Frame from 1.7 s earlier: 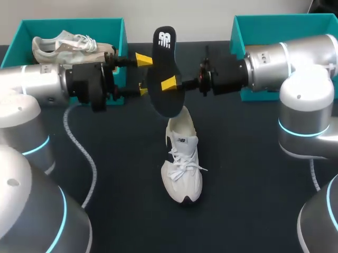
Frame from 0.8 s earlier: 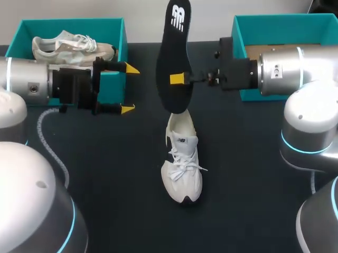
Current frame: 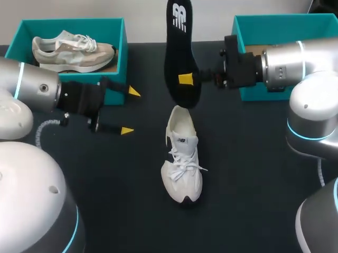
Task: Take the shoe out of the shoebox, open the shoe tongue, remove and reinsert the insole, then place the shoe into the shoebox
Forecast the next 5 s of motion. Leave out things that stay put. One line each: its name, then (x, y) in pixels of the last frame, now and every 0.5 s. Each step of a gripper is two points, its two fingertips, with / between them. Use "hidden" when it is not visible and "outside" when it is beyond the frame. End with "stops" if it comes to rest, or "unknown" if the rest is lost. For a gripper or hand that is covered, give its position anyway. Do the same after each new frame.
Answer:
black insole with white logo: (181, 55) (182, 58) (188, 67) (188, 73) (185, 78) (182, 82) (179, 86) (180, 88) (180, 96) (180, 110) (181, 111)
robot's left gripper: (138, 100)/(133, 130) (139, 112)/(136, 140) (150, 113)/(149, 140) (159, 111)/(157, 137) (160, 114)/(158, 140) (165, 116)/(164, 142) (164, 114)/(163, 139) stops
robot's right gripper: (179, 82)/(179, 82) (179, 87)/(179, 86) (185, 93)/(185, 92) (185, 99)/(185, 98) (184, 99)/(184, 99) (176, 105)/(176, 104) (176, 108)/(176, 108) (177, 110)/(177, 109) (177, 117)/(177, 116) (177, 132)/(176, 131) (177, 134)/(177, 133)

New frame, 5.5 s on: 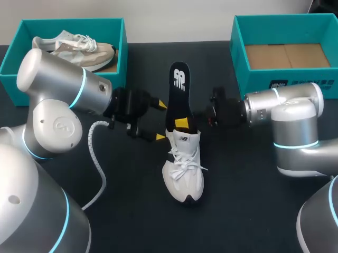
black insole with white logo: (181, 110) (181, 118) (181, 125) (181, 126) (182, 126) (182, 133) (181, 137) (181, 142) (181, 148) (183, 147) (182, 144)
robot's right gripper: (175, 126)/(176, 123) (175, 124)/(175, 124) (175, 138)/(175, 137) (175, 130)/(176, 128) (177, 129)/(177, 129) (178, 142)/(178, 142) (177, 132)/(177, 130) (179, 131)/(179, 131) (179, 142)/(179, 142) (180, 132)/(181, 131) (180, 126)/(180, 126)

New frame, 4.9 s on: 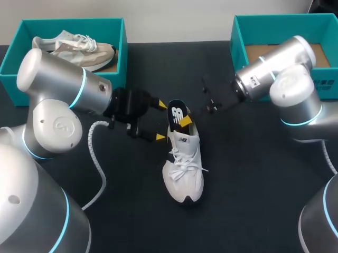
black insole with white logo: (182, 144) (182, 144) (182, 146) (182, 148) (182, 148) (182, 146) (183, 146) (181, 152) stops
robot's right gripper: (180, 127)/(181, 127) (180, 127)/(180, 127) (178, 135)/(180, 135) (179, 137)/(179, 137) (179, 142)/(179, 142) (177, 134)/(181, 135) (182, 129)/(182, 129) (180, 141)/(180, 141) (177, 137)/(181, 138) (178, 128)/(182, 129) (179, 126)/(180, 126)

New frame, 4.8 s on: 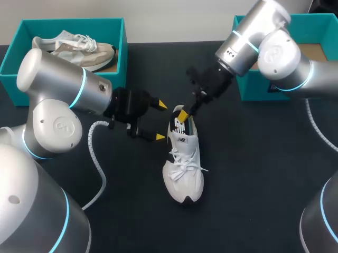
robot's left gripper: (164, 113)/(163, 139) (164, 113)/(163, 139) (164, 113)/(163, 139) (164, 113)/(163, 139) (155, 107)/(151, 133) (132, 82)/(126, 109) (126, 80)/(121, 108) stops
robot's right gripper: (180, 124)/(181, 124) (177, 125)/(181, 126) (176, 117)/(181, 116) (185, 107)/(192, 107) (197, 119)/(198, 119) (198, 121)/(198, 121) (189, 117)/(189, 117) (187, 118)/(187, 118) (185, 133)/(185, 133) (186, 141)/(186, 141) (186, 133)/(186, 133)

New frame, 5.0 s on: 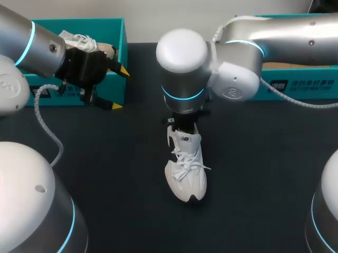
robot's right gripper: (186, 133)/(186, 133) (184, 132)/(184, 132) (182, 127)/(182, 127) (182, 131)/(182, 131) (183, 133)/(183, 133) (183, 142)/(183, 142) (175, 142)/(193, 141) (173, 139)/(201, 138) (170, 138)/(201, 138) (172, 148)/(195, 149) (183, 143)/(192, 143)

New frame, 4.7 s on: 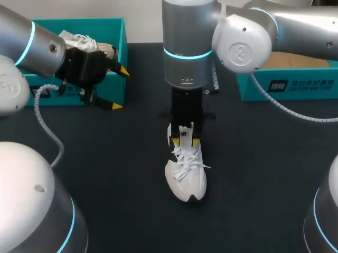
robot's right gripper: (178, 148)/(192, 148) (183, 141)/(193, 141) (182, 135)/(191, 135) (185, 137)/(194, 136) (179, 144)/(191, 144) (179, 143)/(189, 143) (185, 138)/(195, 138) (188, 132)/(198, 131) (178, 116)/(193, 108) (175, 123)/(193, 103) (183, 120)/(188, 97)

